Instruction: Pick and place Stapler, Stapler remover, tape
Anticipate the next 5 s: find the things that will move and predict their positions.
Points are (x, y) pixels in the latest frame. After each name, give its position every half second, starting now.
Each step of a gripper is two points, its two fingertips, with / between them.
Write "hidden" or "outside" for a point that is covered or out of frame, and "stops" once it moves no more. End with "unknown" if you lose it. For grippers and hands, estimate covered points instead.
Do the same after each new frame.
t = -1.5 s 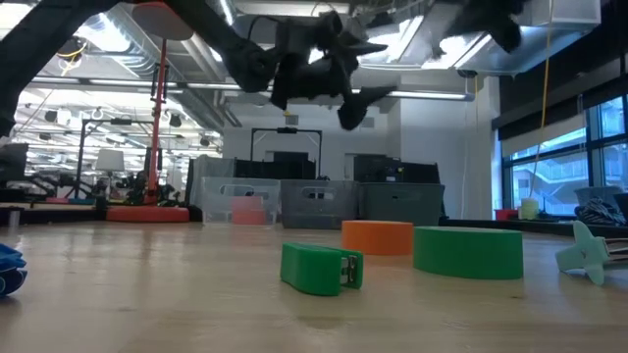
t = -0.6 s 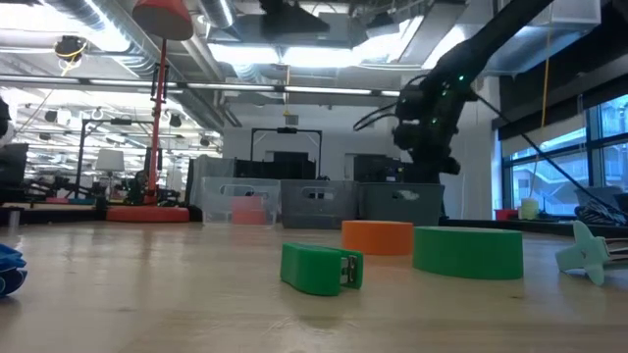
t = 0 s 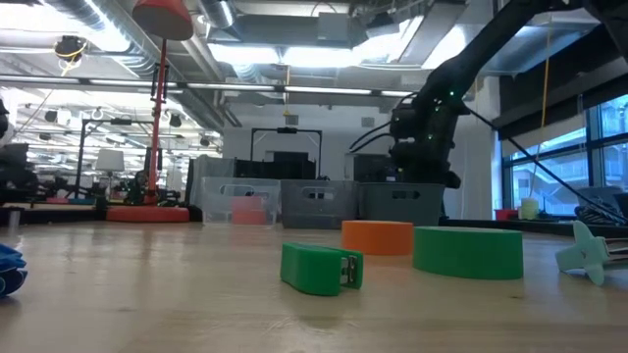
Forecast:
blue mini stapler: (4, 271) (4, 271) (4, 271) (4, 271) (4, 271) (4, 271) (4, 271) (54, 234) (208, 125) hidden hidden
robot's left gripper: outside (272, 0)/outside (209, 81)/(217, 59) (164, 112)/(160, 77) (104, 72)/outside (12, 244)/outside outside outside (206, 138)/(199, 133) outside outside
robot's right gripper: (417, 210)/(417, 210) (408, 145)/(413, 151) (486, 3)/(488, 24) (482, 89)/(485, 99) (424, 97)/(430, 103) (412, 94)/(418, 100) (416, 97)/(421, 103) (417, 97)/(422, 103) (419, 97)/(424, 103) (408, 86)/(412, 93) (359, 12)/(361, 22)

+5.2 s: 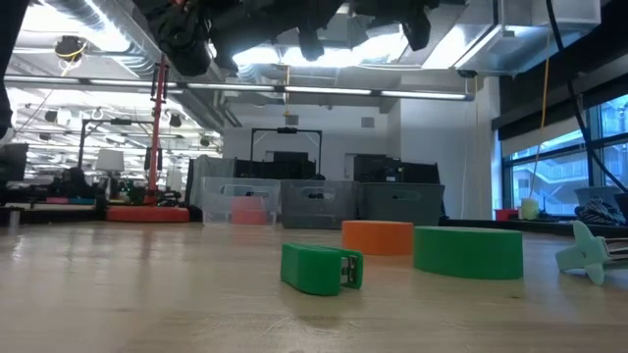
blue mini stapler: hidden hidden hidden hidden hidden hidden (366, 56) (332, 131) (321, 182) hidden hidden
robot's right gripper: (354, 0)/(355, 11) outside outside outside outside outside/(355, 2) (369, 57)/(371, 63) (327, 135)/(330, 138) (319, 179)/(321, 181) (313, 199)/(316, 201) (310, 183)/(322, 191)

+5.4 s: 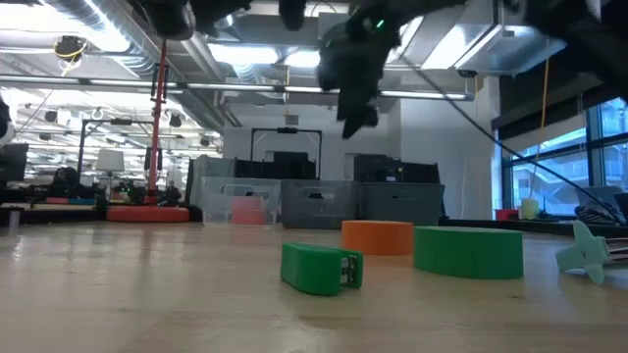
orange tape roll: (377, 237) (377, 237) (377, 237) (377, 237) (372, 236) (349, 228) (309, 178) (268, 127) (239, 144) (246, 163) (253, 182)
robot's left gripper: outside (289, 47)/(276, 10) (321, 140)/(281, 149) (361, 201)/(302, 230) (349, 247)/(308, 267) (330, 232)/(327, 234) (357, 74)/(358, 72) (276, 119)/(277, 118) (244, 147)/(245, 146) (260, 174)/(261, 174) (255, 180)/(255, 179)
robot's right gripper: (339, 123)/(345, 139) (430, 102)/(439, 121) (441, 92)/(454, 113) (426, 84)/(438, 104) (421, 81)/(432, 101) (419, 78)/(430, 99) (430, 89)/(441, 108) (434, 93)/(445, 111) (426, 88)/(436, 106) stops

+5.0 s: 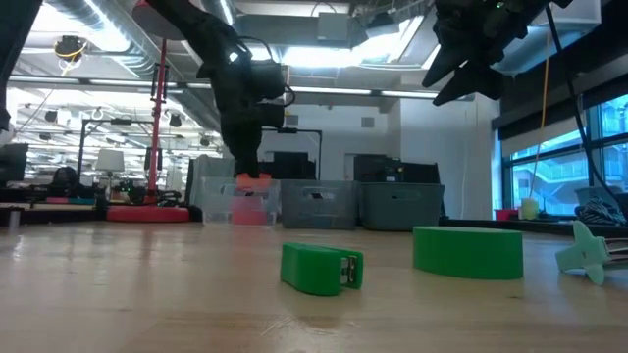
orange tape roll: (253, 182) (252, 206) stops
mint green staple remover: (596, 253) (596, 253) (596, 253) (596, 253) (596, 253) (596, 253) (596, 253) (579, 229) (483, 127) (403, 148) (380, 173)
robot's left gripper: (255, 180)/(255, 179) (258, 203)/(258, 202) (244, 162)/(248, 153) (203, 114)/(202, 77) (241, 99)/(244, 67) (255, 98)/(262, 70) (254, 98)/(260, 68) (252, 101)/(257, 73) (249, 104)/(255, 76) (257, 96)/(263, 68) (260, 92)/(266, 62)
robot's right gripper: (424, 87)/(434, 105) (424, 87)/(434, 105) (433, 95)/(443, 111) (480, 93)/(496, 115) (574, 82)/(613, 118) outside outside outside (483, 119)/(483, 119) (408, 146)/(408, 146) (391, 192)/(391, 192)

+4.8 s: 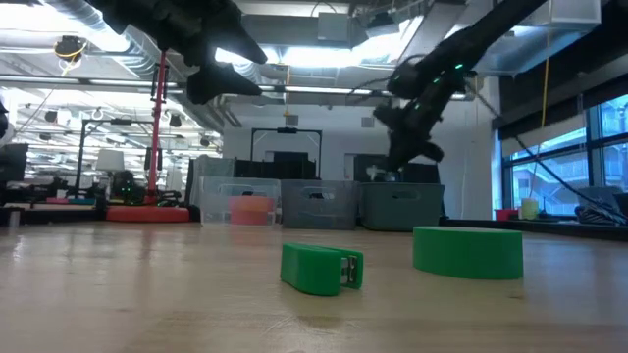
green mini stapler: (322, 269) (322, 269) (322, 269) (322, 269) (322, 269) (322, 269) (324, 267) (325, 265) (336, 188) (332, 155) (320, 195)
robot's left gripper: (260, 91)/(266, 63) (260, 92)/(266, 63) (260, 90)/(265, 61) (259, 101)/(228, 71) (286, 183)/(216, 187) (318, 242)/(221, 269) (334, 246)/(258, 266) (310, 269)/(297, 271) (332, 184)/(327, 185) (330, 144)/(329, 145) (321, 184)/(320, 185)
robot's right gripper: (387, 171)/(387, 171) (394, 207)/(394, 207) (389, 175)/(396, 177) (409, 104)/(417, 108) (422, 87)/(431, 91) (419, 85)/(428, 89) (417, 83)/(426, 87) (417, 83)/(426, 87) (418, 84)/(427, 88) (429, 89)/(437, 92) (430, 90)/(439, 92)

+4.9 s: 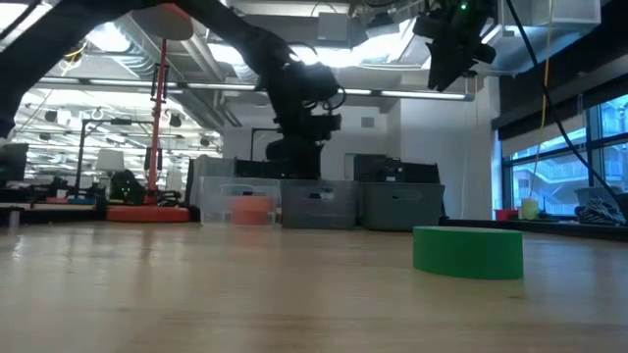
green tape roll: (468, 252) (468, 252) (468, 252) (468, 252) (468, 252) (468, 252) (468, 252) (448, 251) (422, 250) (401, 249) (401, 249)
robot's left gripper: (317, 184)/(316, 185) (322, 204)/(320, 205) (336, 196)/(323, 205) (331, 123)/(332, 116) (289, 50)/(282, 17) (268, 12)/outside (260, 23)/(261, 5) (259, 25)/(261, 8) (258, 28)/(260, 12) (232, 69)/(229, 49) (314, 111)/(314, 88)
robot's right gripper: (430, 90)/(439, 92) (431, 91)/(440, 92) (431, 91)/(439, 92) (436, 98)/(444, 99) (453, 103)/(460, 112) outside outside (509, 255)/(509, 255) (395, 189)/(395, 189) (433, 150)/(433, 150) (444, 58)/(445, 58)

